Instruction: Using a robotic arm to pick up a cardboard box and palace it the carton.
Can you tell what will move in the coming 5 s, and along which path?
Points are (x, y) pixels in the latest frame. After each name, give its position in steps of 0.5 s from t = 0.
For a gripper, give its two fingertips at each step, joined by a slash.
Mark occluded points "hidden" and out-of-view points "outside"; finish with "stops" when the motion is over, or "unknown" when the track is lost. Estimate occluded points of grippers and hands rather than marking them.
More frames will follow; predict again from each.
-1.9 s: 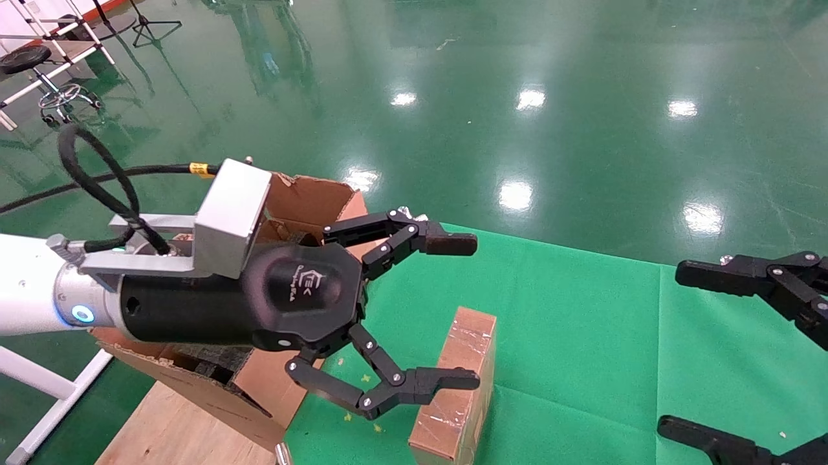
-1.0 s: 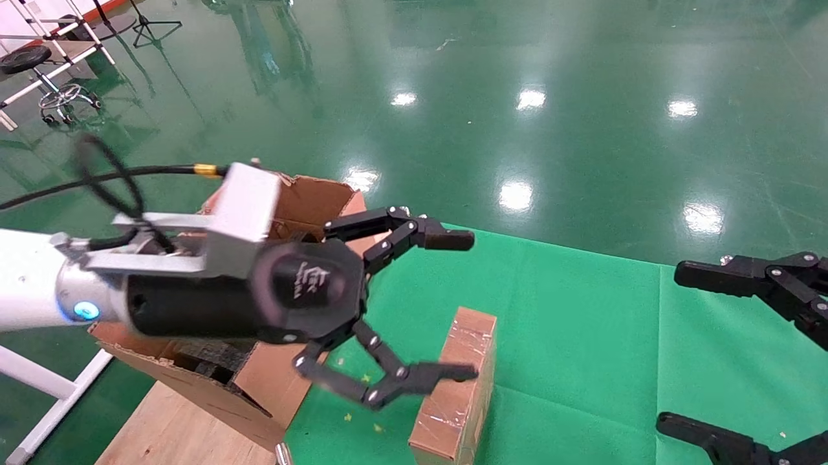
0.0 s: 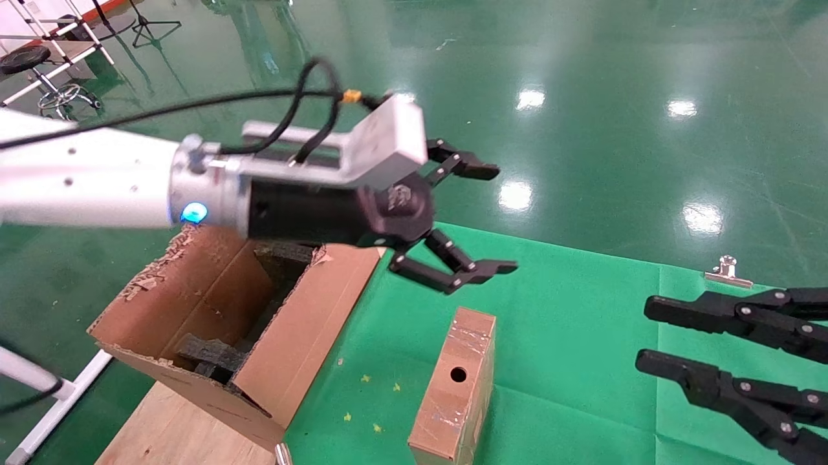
small taped cardboard box: (457, 398) (457, 398) (457, 398) (457, 398) (457, 398) (457, 398) (457, 398) (457, 367) (339, 295) (193, 213) (204, 257)
robot's left gripper: (505, 254)/(492, 178) (500, 263)/(468, 213) (520, 335)/(467, 292) (515, 397)/(462, 349) (513, 404)/(462, 356) (510, 399)/(461, 352) (507, 395)/(470, 359) (492, 327)/(475, 311) (344, 146)/(336, 137) (229, 188)/(222, 180) (220, 225)/(213, 219)
robot's right gripper: (780, 431)/(786, 365) (776, 404)/(777, 386) (776, 399)/(776, 391) (776, 399)/(776, 391) (776, 399)/(777, 390) (776, 404)/(778, 385) (782, 436)/(788, 361) outside/(812, 338) outside/(827, 329) stops

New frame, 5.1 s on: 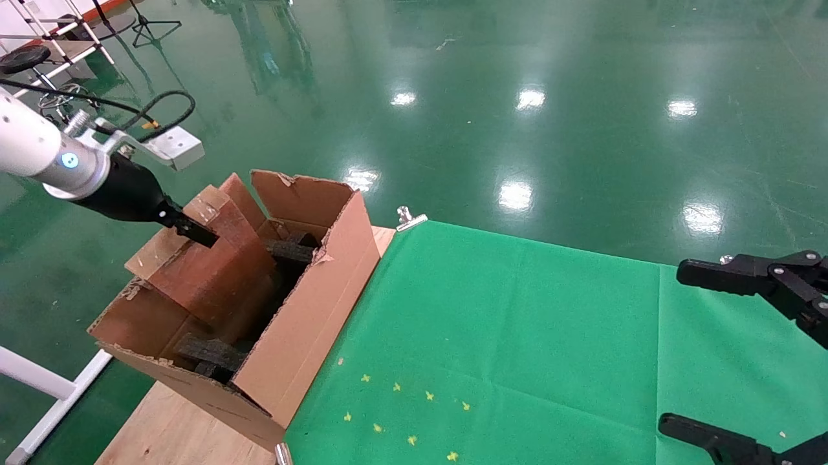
small taped cardboard box: (206, 261) (210, 279) (211, 293) (215, 301) (211, 295) (218, 299) (232, 311) (247, 323) (252, 328) stops
robot's left gripper: (217, 226)/(210, 220) (209, 239)/(201, 233) (214, 270)/(206, 266) (224, 287)/(217, 283) (212, 267)/(202, 263) (228, 252)/(207, 244) (262, 217)/(231, 201) (290, 218)/(258, 199) (365, 234)/(340, 208) (423, 251)/(403, 212) (459, 287)/(446, 221)

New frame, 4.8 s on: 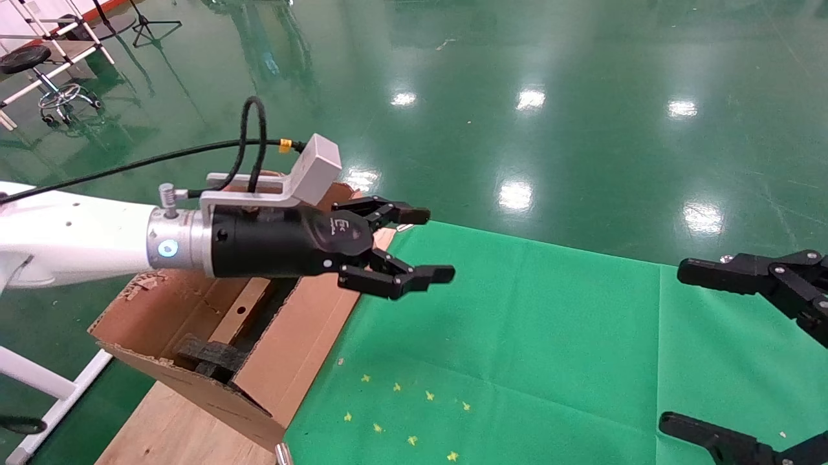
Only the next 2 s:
robot's left gripper: (448, 268)/(432, 216) (465, 337)/(461, 239) (460, 388)/(465, 262) (462, 375)/(464, 256) (462, 372)/(464, 254)

